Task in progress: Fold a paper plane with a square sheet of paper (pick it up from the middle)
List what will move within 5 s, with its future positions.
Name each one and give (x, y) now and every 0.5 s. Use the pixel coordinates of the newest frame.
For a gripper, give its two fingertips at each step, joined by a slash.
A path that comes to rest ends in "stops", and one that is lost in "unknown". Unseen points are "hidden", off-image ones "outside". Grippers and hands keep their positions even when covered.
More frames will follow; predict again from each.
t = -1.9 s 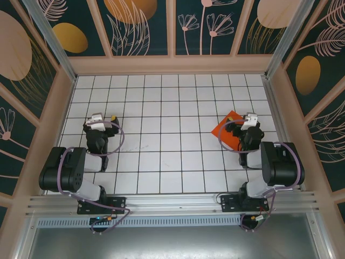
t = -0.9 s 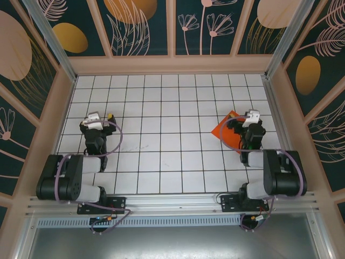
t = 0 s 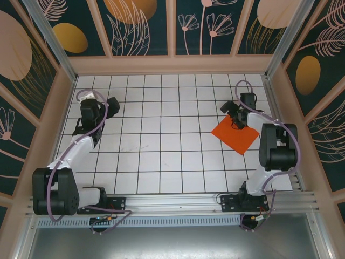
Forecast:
orange paper sheet: (236, 132) (230, 130) (192, 138) (192, 138) (192, 137) (193, 137) (192, 138) (193, 142) (193, 141) (190, 140) (186, 139)
robot's left gripper: (96, 109)/(113, 101) (103, 112)/(119, 105) (109, 116)/(123, 108) (112, 118)/(126, 110) (112, 118)/(126, 110) (112, 118)/(126, 111) (113, 118)/(126, 111) (113, 120)/(127, 112) (115, 122)/(127, 113) (120, 128)/(131, 119) (123, 131)/(132, 122)
robot's right gripper: (224, 109)/(236, 121) (215, 112)/(227, 122) (171, 127)/(185, 130) (182, 128)/(200, 130) (184, 133)/(201, 134) (186, 133)/(200, 134) (184, 133)/(201, 134) (183, 137)/(201, 138) (184, 144)/(201, 144) (186, 142)/(198, 143) (181, 143)/(198, 143)

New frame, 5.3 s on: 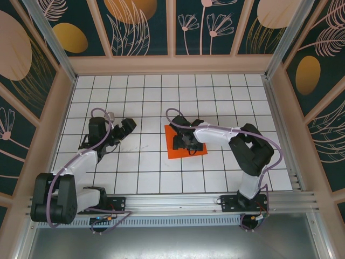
orange paper sheet: (185, 140) (179, 132) (173, 124) (170, 120) (168, 119) (168, 123) (171, 132) (175, 135) (178, 136) (180, 135) (181, 135)
robot's left gripper: (126, 133)/(135, 123) (130, 134)/(139, 125) (141, 132)/(146, 124) (149, 129)/(152, 123) (156, 119)/(158, 115) (157, 118)/(158, 117) (162, 125)/(162, 125) (175, 128)/(175, 128) (180, 127)/(180, 127) (185, 128)/(185, 128) (186, 126)/(186, 126)
robot's right gripper: (179, 146)/(196, 147) (184, 146)/(193, 146) (181, 128)/(183, 129) (173, 124)/(174, 125) (171, 124)/(172, 125) (172, 126)/(173, 128) (175, 134)/(182, 142) (186, 127)/(196, 135) (191, 130)/(200, 138) (195, 132)/(200, 137) (201, 136)/(206, 140)

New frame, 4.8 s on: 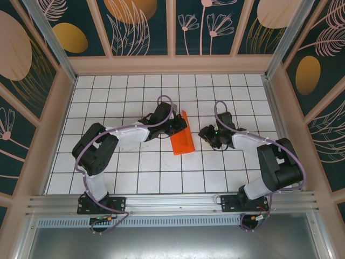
robot's left gripper: (186, 125)/(186, 125) (181, 130)/(181, 130) (173, 133)/(173, 133) (171, 134)/(174, 133) (152, 124)/(165, 118) (151, 127)/(165, 121) (159, 126)/(169, 122) (168, 130)/(172, 128) (173, 132)/(175, 131) (172, 136)/(173, 135) (172, 136)/(172, 136)
robot's right gripper: (200, 135)/(206, 140) (193, 134)/(201, 140) (184, 134)/(192, 137) (183, 135)/(190, 138) (184, 137)/(190, 139) (183, 138)/(191, 140) (183, 138)/(191, 140) (183, 138)/(191, 140) (183, 138)/(191, 140) (183, 138)/(191, 140) (185, 132)/(195, 135)

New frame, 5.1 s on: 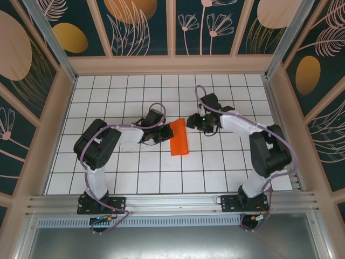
robot's right gripper: (189, 126)/(198, 129) (181, 131)/(182, 131) (179, 134)/(180, 134) (183, 135)/(184, 135) (188, 130)/(188, 130) (184, 131)/(185, 131) (191, 124)/(191, 124) (184, 125)/(184, 125) (194, 118)/(194, 118) (183, 121)/(183, 121) (190, 118)/(190, 118)

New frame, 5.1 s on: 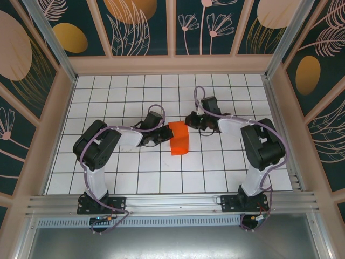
orange paper sheet: (179, 138) (179, 138) (179, 138) (179, 138) (179, 138) (178, 138) (177, 139) (176, 139) (168, 143) (165, 144) (165, 144)
robot's left gripper: (171, 137)/(171, 137) (171, 137)/(171, 137) (171, 137)/(171, 137) (171, 137)/(171, 137) (171, 137)/(171, 137) (171, 137)/(171, 137) (171, 137)/(171, 137) (170, 137)/(170, 136) (157, 143)/(157, 143) (170, 133)/(171, 133) (171, 137)/(171, 137)
robot's right gripper: (185, 122)/(186, 122) (183, 136)/(183, 136) (187, 140)/(188, 140) (182, 134)/(182, 134) (184, 145)/(184, 145) (187, 146)/(188, 146) (182, 147)/(183, 147) (191, 158)/(191, 158) (185, 144)/(186, 144) (175, 140)/(176, 141) (173, 143)/(173, 143)

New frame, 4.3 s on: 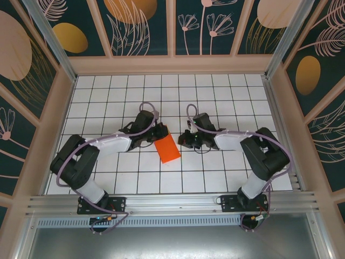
robot's left gripper: (167, 132)/(167, 132) (171, 137)/(171, 137) (170, 138)/(171, 137) (170, 137)/(170, 137) (171, 136)/(172, 136) (172, 138)/(173, 138) (172, 135)/(173, 135) (169, 128)/(169, 128) (166, 121)/(166, 121) (144, 110)/(155, 107) (131, 131)/(146, 124)
robot's right gripper: (178, 142)/(178, 142) (173, 143)/(174, 143) (173, 143)/(173, 143) (178, 153)/(178, 153) (177, 147)/(177, 147) (176, 147)/(176, 147) (176, 148)/(176, 148) (176, 148)/(176, 148) (177, 150)/(177, 150) (175, 142)/(176, 142) (166, 134)/(170, 135)

